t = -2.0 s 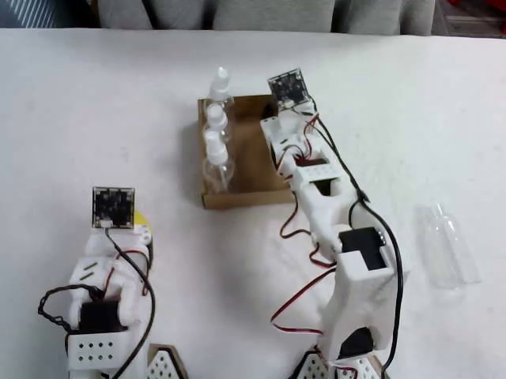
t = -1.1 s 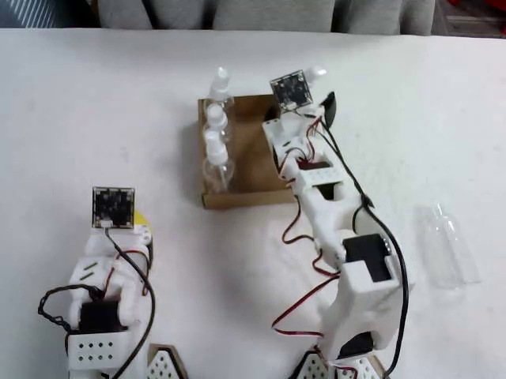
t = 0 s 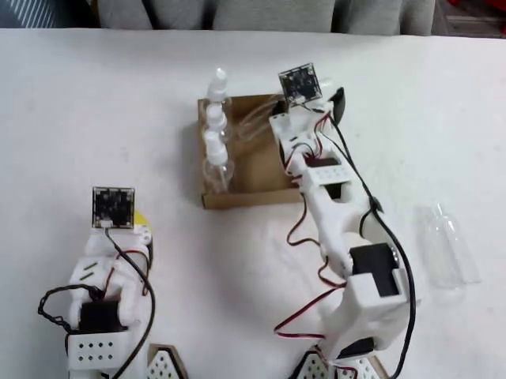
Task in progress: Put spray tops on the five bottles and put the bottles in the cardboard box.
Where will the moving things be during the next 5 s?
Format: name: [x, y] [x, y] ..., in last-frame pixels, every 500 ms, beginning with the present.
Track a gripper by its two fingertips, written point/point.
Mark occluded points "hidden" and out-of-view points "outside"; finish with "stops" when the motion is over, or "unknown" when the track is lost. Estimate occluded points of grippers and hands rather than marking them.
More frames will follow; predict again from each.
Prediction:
clear spray bottle: [217, 165] [217, 165] [217, 165] [217, 165] [217, 165] [217, 165] [217, 165] [219, 164] [224, 162] [229, 160] [230, 160]
right gripper: [280, 100]/[342, 88] [288, 105]/[346, 109] [293, 108]/[338, 130] [296, 106]/[337, 135] [281, 113]/[323, 139] [270, 120]/[310, 144] [263, 120]/[300, 146] [261, 121]/[296, 148] [267, 121]/[302, 148] [273, 121]/[308, 149] [282, 122]/[318, 149]

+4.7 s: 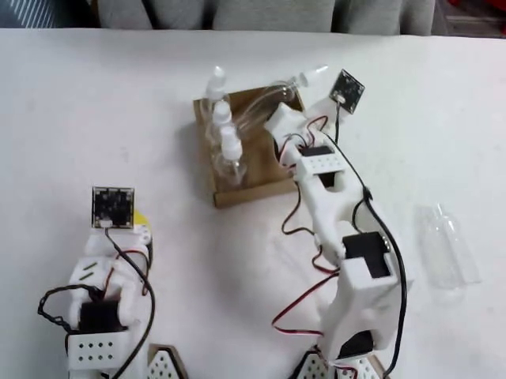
clear spray bottle: [231, 159] [230, 160] [229, 161] [229, 161] [229, 161] [228, 161] [222, 162] [215, 162] [209, 161] stops
right gripper: [276, 121]/[311, 149] [286, 123]/[323, 150] [296, 126]/[335, 150] [314, 137]/[355, 149] [303, 146]/[343, 149] [303, 151]/[339, 152] [301, 160]/[338, 159] [298, 173]/[334, 168] [294, 178]/[329, 171] [295, 173]/[330, 166] [296, 153]/[338, 152]

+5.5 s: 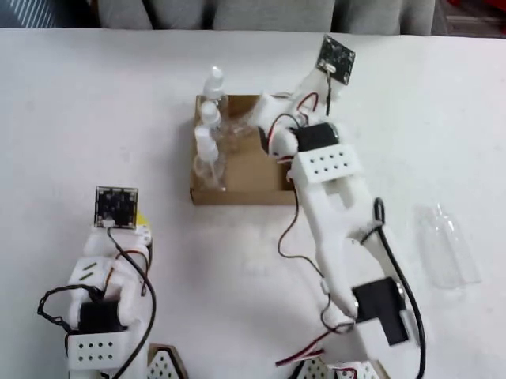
clear spray bottle: [280, 108] [280, 108] [280, 108] [280, 108] [280, 108] [280, 108] [281, 106] [281, 99] [282, 99] stops
right gripper: [264, 118]/[302, 144] [248, 115]/[280, 143] [247, 115]/[277, 143] [251, 116]/[283, 141] [255, 116]/[289, 138] [254, 111]/[288, 133] [253, 108]/[281, 130] [255, 104]/[281, 119] stops

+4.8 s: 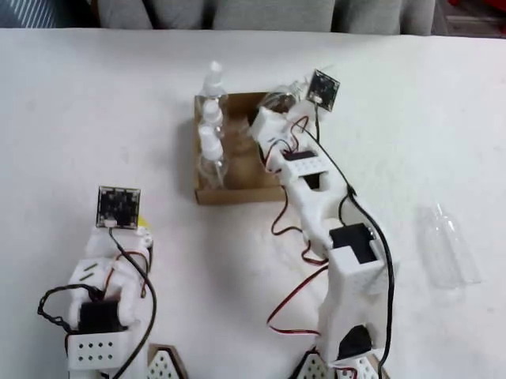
clear spray bottle: [283, 100] [286, 91] [296, 99] [334, 127] [387, 161] [411, 171] [408, 163] [374, 153] [361, 144] [379, 153] [394, 160]
right gripper: [255, 109]/[282, 119] [257, 101]/[287, 111] [266, 110]/[300, 113] [301, 140]/[337, 143] [351, 177]/[386, 185] [381, 181]/[422, 184] [386, 165]/[434, 160] [347, 157]/[398, 155] [329, 153]/[381, 149] [348, 165]/[394, 167] [363, 175]/[405, 181]

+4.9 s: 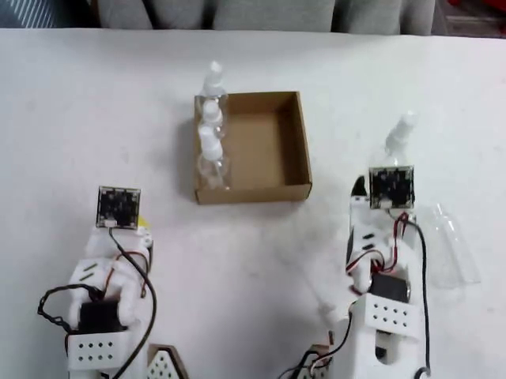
clear spray bottle: [393, 161] [396, 158] [397, 159] [398, 165] [402, 167] [409, 163] [414, 158] [416, 153] stops
right gripper: [362, 175]/[405, 181] [366, 173]/[408, 179] [369, 173]/[411, 179] [371, 175]/[413, 180] [374, 176]/[417, 179] [375, 177]/[424, 179] [382, 175]/[436, 182] [394, 173]/[450, 187] [411, 165]/[464, 183] [425, 139]/[472, 158] [428, 122]/[472, 144]

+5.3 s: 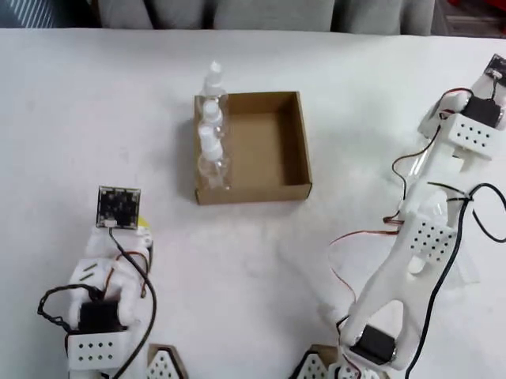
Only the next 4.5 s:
clear spray bottle: [417, 150] [417, 150] [417, 150] [419, 152] [421, 156] [420, 169] [413, 193] [423, 182] [432, 177] [433, 178]
right gripper: [425, 123]/[466, 145] [412, 127]/[451, 148] [414, 130]/[449, 152] [408, 145]/[442, 160] [402, 158]/[436, 170] [397, 177]/[430, 187] [389, 197]/[426, 205] [386, 209]/[427, 217] [405, 197]/[447, 207] [428, 162]/[469, 179]

